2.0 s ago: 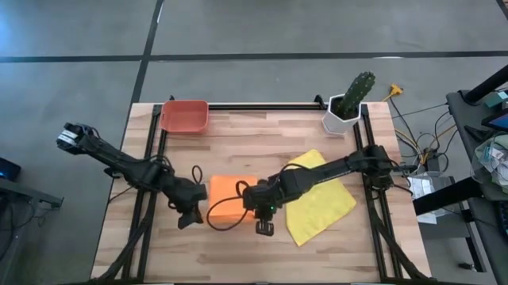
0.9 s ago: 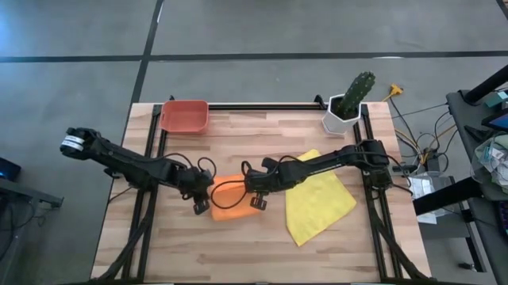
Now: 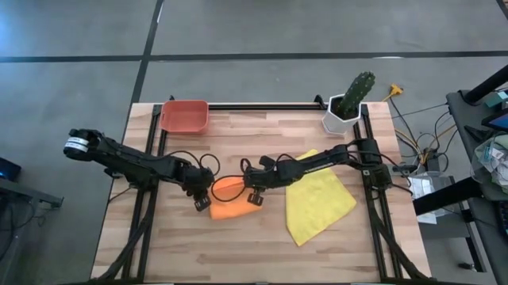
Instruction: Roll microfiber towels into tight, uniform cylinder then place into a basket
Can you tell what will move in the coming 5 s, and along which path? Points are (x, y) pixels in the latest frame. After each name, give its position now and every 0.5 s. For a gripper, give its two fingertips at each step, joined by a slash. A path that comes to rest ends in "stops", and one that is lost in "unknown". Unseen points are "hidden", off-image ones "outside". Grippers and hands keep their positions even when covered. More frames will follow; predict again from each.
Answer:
robot's left gripper: (207, 196)/(207, 196) (205, 194)/(206, 195) (199, 184)/(201, 190) (197, 180)/(200, 185) (197, 181)/(200, 185) (207, 183)/(209, 188) (207, 185)/(209, 191) (212, 193)/(212, 199) (217, 216)/(215, 223) (222, 219)/(221, 226) (223, 214)/(223, 221)
robot's right gripper: (252, 181)/(252, 181) (254, 181)/(254, 181) (253, 183)/(255, 178) (253, 179)/(253, 179) (254, 178)/(254, 178) (252, 178)/(253, 175) (252, 176)/(255, 168) (263, 171)/(264, 163) (267, 197)/(266, 187) (264, 208)/(261, 196) (261, 210)/(258, 200)

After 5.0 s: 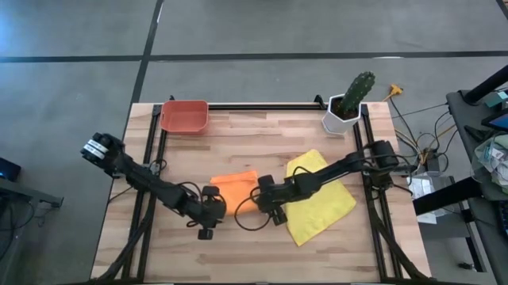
orange microfiber towel: (237, 193) (237, 193) (237, 193) (237, 193) (237, 193) (237, 194) (237, 194) (235, 197) (238, 204) (241, 208) (241, 209)
robot's left gripper: (223, 214)/(223, 221) (226, 214)/(225, 221) (232, 217)/(231, 224) (237, 209)/(237, 216) (228, 210)/(229, 217) (224, 214)/(225, 220) (223, 214)/(224, 220) (224, 216)/(224, 222) (216, 225)/(217, 229) (214, 231)/(214, 231) (220, 223)/(219, 226)
robot's right gripper: (261, 210)/(258, 200) (257, 208)/(254, 198) (255, 218)/(252, 209) (251, 215)/(249, 206) (255, 215)/(253, 206) (259, 214)/(257, 205) (263, 213)/(261, 205) (258, 210)/(257, 205) (262, 219)/(262, 219) stops

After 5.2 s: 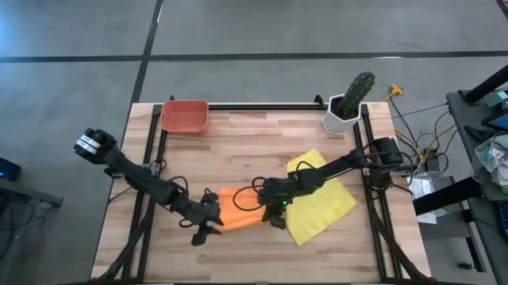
robot's left gripper: (223, 225)/(222, 233) (229, 221)/(228, 232) (227, 223)/(226, 234) (221, 224)/(220, 234) (220, 225)/(220, 229) (218, 238)/(218, 238) (221, 230)/(221, 231) (216, 229)/(216, 229) (224, 235)/(224, 235) (226, 227)/(224, 232) (225, 221)/(224, 233)
robot's right gripper: (262, 220)/(262, 220) (261, 218)/(261, 218) (259, 215)/(259, 215) (258, 214)/(258, 214) (256, 212)/(256, 212) (259, 212)/(259, 212) (266, 208)/(266, 208) (267, 207)/(267, 207) (267, 214)/(267, 214) stops

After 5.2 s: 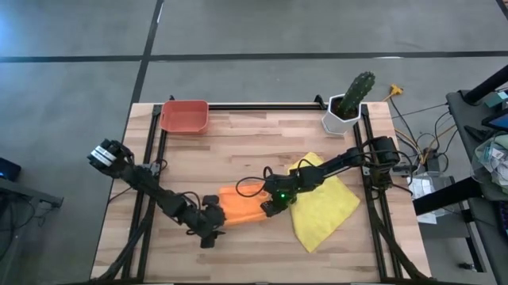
orange microfiber towel: (243, 205) (242, 207) (240, 209) (241, 218) (241, 223) (240, 223) (239, 223) (239, 223) stops
robot's left gripper: (225, 220)/(225, 232) (226, 222)/(226, 223) (224, 232)/(224, 232) (220, 240)/(220, 240) (217, 244)/(217, 244) (221, 246)/(221, 246) (221, 244)/(221, 244) (221, 244)/(221, 244) (218, 248)/(218, 248) (215, 244)/(216, 245) (211, 244)/(211, 246)
robot's right gripper: (267, 216)/(267, 216) (267, 217)/(267, 217) (263, 211)/(263, 211) (265, 210)/(265, 208) (269, 227)/(266, 219) (270, 238)/(265, 231) (266, 238)/(261, 231) (262, 234)/(260, 229) (264, 238)/(264, 238) (262, 234)/(262, 234) (257, 237)/(257, 237)

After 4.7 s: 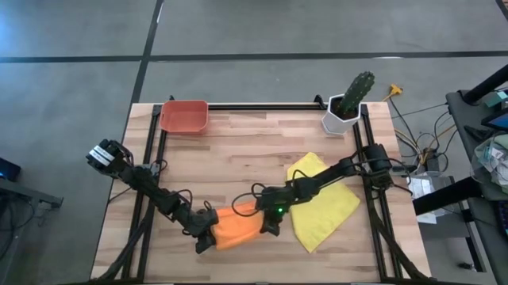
orange microfiber towel: (237, 225) (235, 225) (235, 223) (237, 221) (237, 217) (238, 216) (238, 215) (239, 215) (240, 217) (240, 220) (239, 223)
robot's left gripper: (215, 243)/(216, 245) (207, 244)/(207, 245) (212, 237)/(212, 239) (224, 236)/(224, 238) (231, 223)/(231, 225) (240, 224)/(240, 226) (231, 225)/(231, 227) (231, 223)/(230, 225) (230, 227)/(230, 229) (229, 231)/(229, 232) (228, 232)/(228, 234)
robot's right gripper: (259, 234)/(259, 234) (257, 234)/(257, 234) (257, 228)/(257, 228) (255, 223)/(255, 223) (255, 222)/(255, 222) (253, 217)/(253, 217) (253, 216)/(253, 216) (254, 216)/(254, 216) (262, 223)/(263, 220) (264, 220)/(261, 214) (258, 227)/(255, 222)

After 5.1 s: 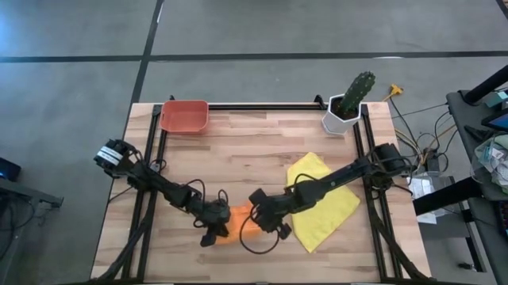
orange microfiber towel: (239, 223) (237, 225) (237, 226) (237, 227) (236, 228) (235, 230) (237, 232) stops
robot's left gripper: (227, 235)/(227, 236) (226, 234)/(226, 236) (229, 235)/(229, 236) (227, 239)/(226, 240) (221, 239)/(221, 241) (219, 227)/(219, 229) (220, 235)/(219, 237) (223, 251)/(222, 253) (226, 244)/(222, 255) (226, 244)/(222, 257) (224, 248)/(221, 261)
robot's right gripper: (258, 226)/(255, 221) (258, 234)/(254, 231) (249, 237)/(245, 234) (254, 240)/(253, 237) (254, 243)/(253, 240) (254, 241)/(254, 241) (256, 243)/(256, 243) (255, 240)/(255, 240) (255, 242)/(255, 242) (253, 240)/(253, 240) (253, 237)/(253, 236)

